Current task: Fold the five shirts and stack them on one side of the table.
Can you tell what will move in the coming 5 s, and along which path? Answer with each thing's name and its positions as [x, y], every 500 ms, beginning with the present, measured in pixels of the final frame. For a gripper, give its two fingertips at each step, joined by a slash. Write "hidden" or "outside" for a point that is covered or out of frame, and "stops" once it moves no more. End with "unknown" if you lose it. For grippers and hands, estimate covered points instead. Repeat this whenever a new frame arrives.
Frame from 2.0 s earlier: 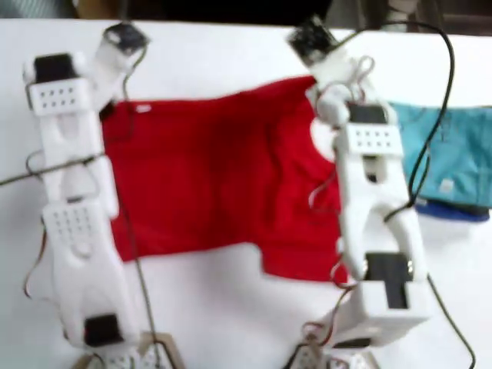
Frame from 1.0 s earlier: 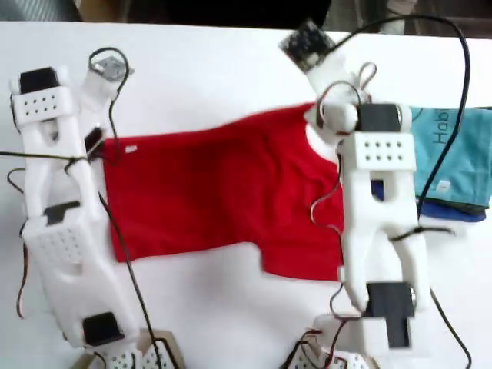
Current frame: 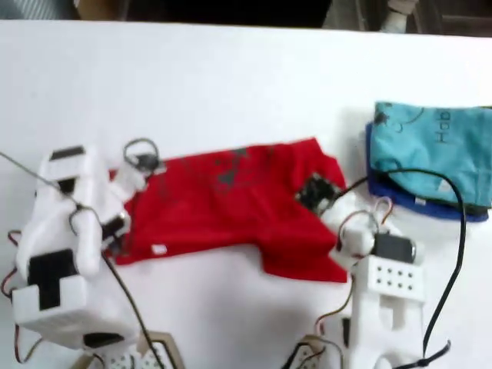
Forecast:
red shirt: [239, 204] [240, 205] [240, 205] [238, 205] [228, 195] stops
left gripper: [119, 250]/[113, 247] [129, 270]/[109, 246] [114, 204]/[89, 189] [127, 208]/[112, 183] [114, 174]/[108, 168] [113, 171]/[106, 163] [122, 187]/[111, 176] [133, 210]/[122, 199] stops
right gripper: [338, 251]/[344, 248] [337, 257]/[351, 243] [354, 217]/[371, 202] [305, 169]/[322, 153] [296, 155]/[302, 151] [295, 153]/[305, 146] [284, 182]/[298, 168] [265, 238]/[275, 221] [254, 262]/[261, 243] [251, 270]/[258, 253] [251, 274]/[258, 255]

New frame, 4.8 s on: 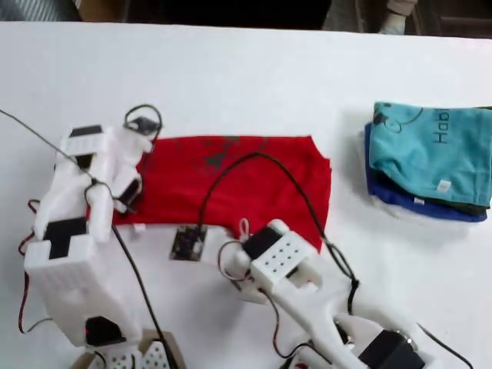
red shirt: [226, 192] [226, 192] [226, 192] [226, 192] [223, 188] [218, 182] [213, 177] stops
left gripper: [130, 209]/[121, 198] [130, 209]/[121, 198] [130, 209]/[121, 198] [130, 209]/[121, 198] [130, 209]/[121, 198] [130, 209]/[121, 198] [130, 209]/[121, 198] [124, 204]/[113, 192] [114, 195]/[100, 181] [103, 186]/[86, 170] [106, 186]/[86, 168]
right gripper: [250, 275]/[256, 258] [252, 273]/[260, 251] [252, 268]/[258, 252] [251, 262]/[254, 255] [252, 228]/[255, 221] [257, 184]/[260, 178] [259, 159]/[264, 150] [265, 163]/[273, 153] [276, 177]/[286, 165] [286, 190]/[299, 177] [288, 193]/[302, 179]

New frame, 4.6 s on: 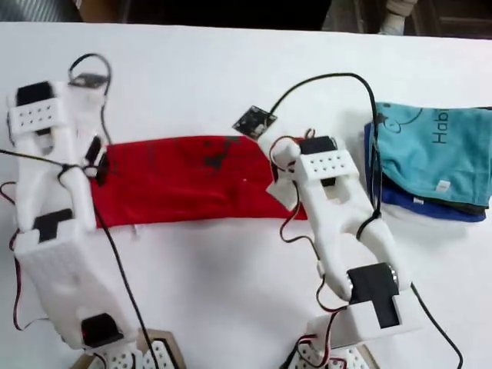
red shirt: [214, 179] [214, 179] [214, 179] [214, 179] [197, 178] [161, 181] [170, 181] [184, 180] [198, 179] stops
left gripper: [101, 184]/[84, 168] [107, 186]/[87, 169] [112, 188]/[90, 170] [118, 190]/[93, 171] [99, 185]/[91, 176] [67, 185]/[60, 180] [125, 155]/[117, 152] [125, 144]/[112, 141] [126, 133]/[108, 130] outside outside
right gripper: [288, 193]/[302, 179] [288, 193]/[302, 179] [288, 193]/[302, 179] [288, 193]/[302, 179] [292, 188]/[306, 174] [299, 191]/[314, 178] [327, 199]/[341, 186] [327, 211]/[341, 199] [326, 223]/[340, 211] [277, 213]/[289, 200] [215, 198]/[226, 183]

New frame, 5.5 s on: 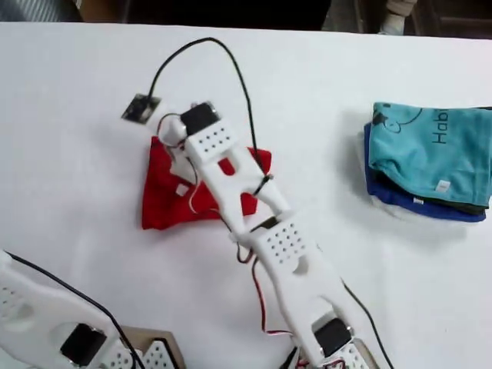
red shirt: [201, 179] [201, 181] [206, 190] [206, 190] [206, 190] [206, 190] [207, 188] [206, 185] [208, 176] stops
right gripper: [188, 182]/[194, 171] [204, 197]/[211, 191] [218, 181]/[228, 169] [236, 203]/[250, 183] [251, 196]/[265, 176] [262, 168]/[276, 155] [258, 165]/[264, 160] [257, 151]/[263, 145] [250, 136]/[256, 131] [241, 143]/[253, 133] [237, 163]/[262, 145]

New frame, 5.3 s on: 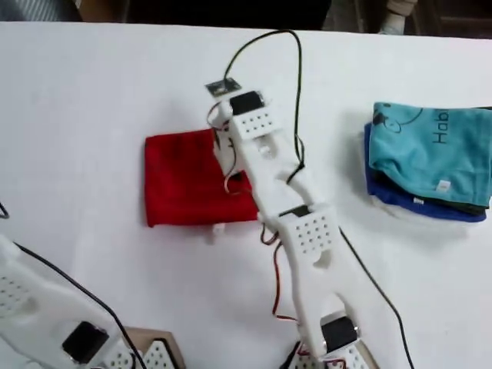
red shirt: [206, 175] [206, 175] [246, 148] [309, 119] [380, 90] [411, 80] [438, 102] [441, 135] [444, 138] [443, 139] [442, 141]
right gripper: [236, 178]/[265, 158] [238, 180]/[264, 159] [272, 151]/[286, 139] [329, 124]/[336, 119] [401, 105]/[407, 102] [438, 104]/[445, 101] [461, 116]/[468, 114] [477, 151]/[484, 149] [481, 155]/[490, 149] [429, 161]/[454, 158] [412, 173]/[447, 173]

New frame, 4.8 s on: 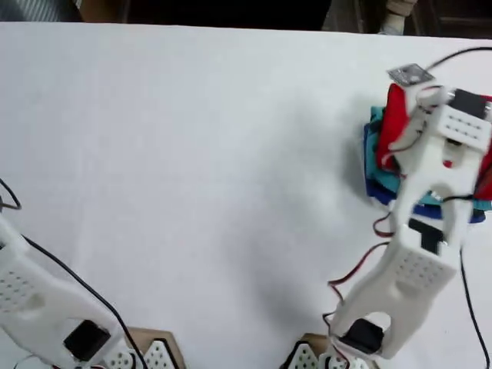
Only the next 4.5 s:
left gripper: outside outside [47, 194]/[37, 189] [120, 260]/[111, 256] [138, 273]/[130, 271] [132, 272]/[124, 271] stops
right gripper: [394, 165]/[430, 164] [418, 169]/[449, 169] [387, 184]/[411, 182] [337, 237]/[355, 234] [326, 266]/[336, 263] [316, 259]/[325, 257] [309, 259]/[317, 257] stops

